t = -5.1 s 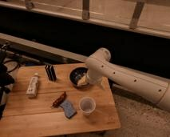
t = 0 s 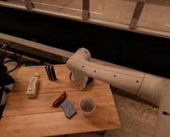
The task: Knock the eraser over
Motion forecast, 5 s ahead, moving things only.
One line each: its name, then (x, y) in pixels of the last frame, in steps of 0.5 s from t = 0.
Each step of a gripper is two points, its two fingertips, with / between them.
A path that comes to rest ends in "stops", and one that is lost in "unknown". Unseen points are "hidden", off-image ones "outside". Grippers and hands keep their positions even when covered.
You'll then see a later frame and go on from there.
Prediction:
white robot gripper: (79, 90)/(81, 90) (78, 87)/(80, 87) (76, 85)/(78, 85) (74, 83)/(76, 83) (73, 80)/(75, 81) (71, 78)/(73, 78) (69, 76)/(71, 76) (68, 73)/(70, 74) (66, 71)/(68, 71) (64, 69)/(66, 69) (63, 66)/(65, 67)

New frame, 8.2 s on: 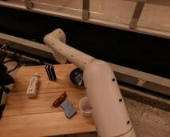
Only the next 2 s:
white robot gripper: (61, 62)/(63, 62) (60, 62)/(62, 62) (60, 62)/(62, 62) (59, 64)/(61, 65) (58, 66)/(60, 66)

